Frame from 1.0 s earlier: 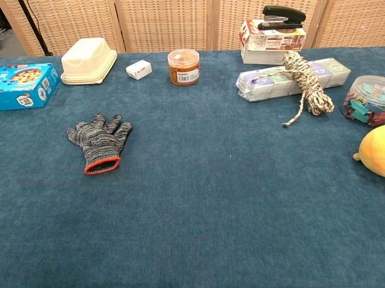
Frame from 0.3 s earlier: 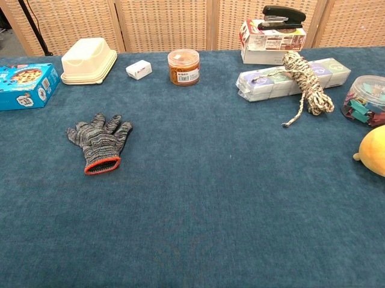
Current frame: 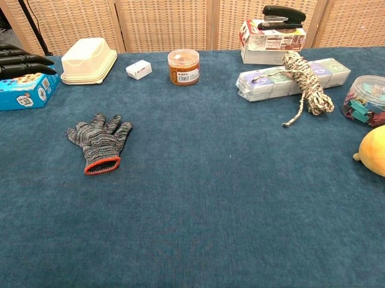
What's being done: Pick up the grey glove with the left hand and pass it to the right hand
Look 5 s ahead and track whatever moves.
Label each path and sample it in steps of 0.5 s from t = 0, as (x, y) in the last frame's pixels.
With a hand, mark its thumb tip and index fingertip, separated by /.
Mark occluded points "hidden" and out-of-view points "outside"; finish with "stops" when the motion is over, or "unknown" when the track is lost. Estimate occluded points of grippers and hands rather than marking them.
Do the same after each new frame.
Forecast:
grey knit glove with orange cuff: (100, 141) (100, 141) (100, 141) (102, 140) (106, 130) (134, 112) (177, 82) (210, 82) (223, 92) (230, 87) (232, 86)
left robot hand: (0, 113)/(57, 73) (58, 143)/(110, 103) (82, 145)/(116, 124) (86, 139)/(106, 125) (91, 128)/(104, 118) (119, 108)/(131, 95) (161, 76)/(171, 64) (194, 78)/(200, 65) (207, 88)/(214, 75) (215, 84)/(222, 70) (217, 84)/(224, 69)
right robot hand: outside outside outside outside outside outside (384, 177)/(346, 91) (336, 214)/(262, 128) (312, 194)/(245, 118) (309, 183)/(248, 115) (305, 178)/(247, 110)

